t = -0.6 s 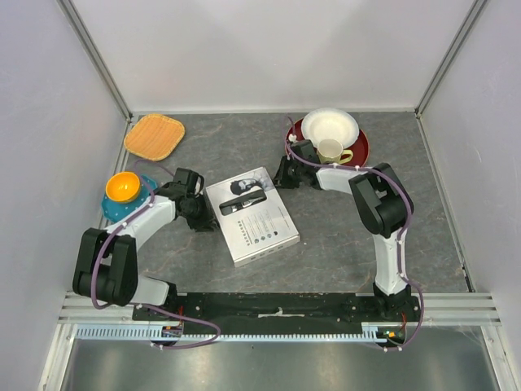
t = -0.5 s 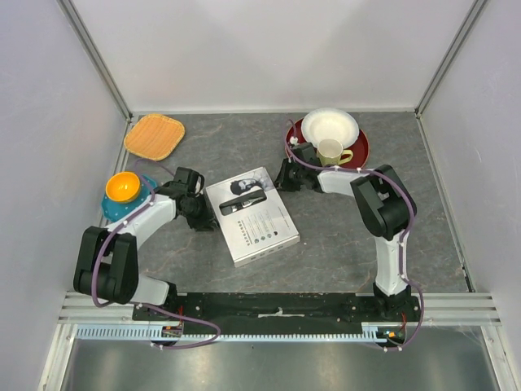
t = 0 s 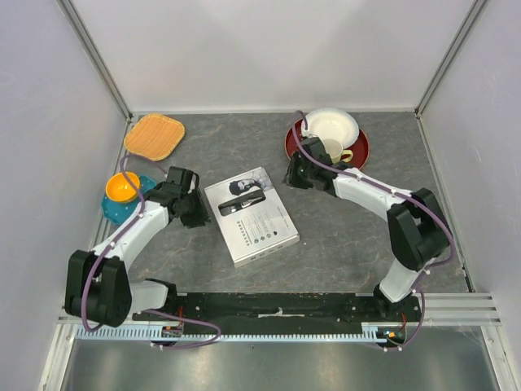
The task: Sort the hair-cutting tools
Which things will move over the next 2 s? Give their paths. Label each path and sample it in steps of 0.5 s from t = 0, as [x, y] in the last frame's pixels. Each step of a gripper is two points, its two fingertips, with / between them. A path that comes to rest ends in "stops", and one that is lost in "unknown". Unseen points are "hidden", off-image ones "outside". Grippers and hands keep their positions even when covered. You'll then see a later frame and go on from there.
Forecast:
robot's left gripper: [205, 223]/[212, 220] [216, 249]/[221, 246] [226, 257]/[228, 256] [222, 262]/[225, 260] [193, 231]/[214, 222]
robot's right gripper: [284, 182]/[289, 183] [305, 221]/[309, 222] [294, 235]/[297, 235] [290, 239]/[293, 239] [303, 212]/[329, 216]

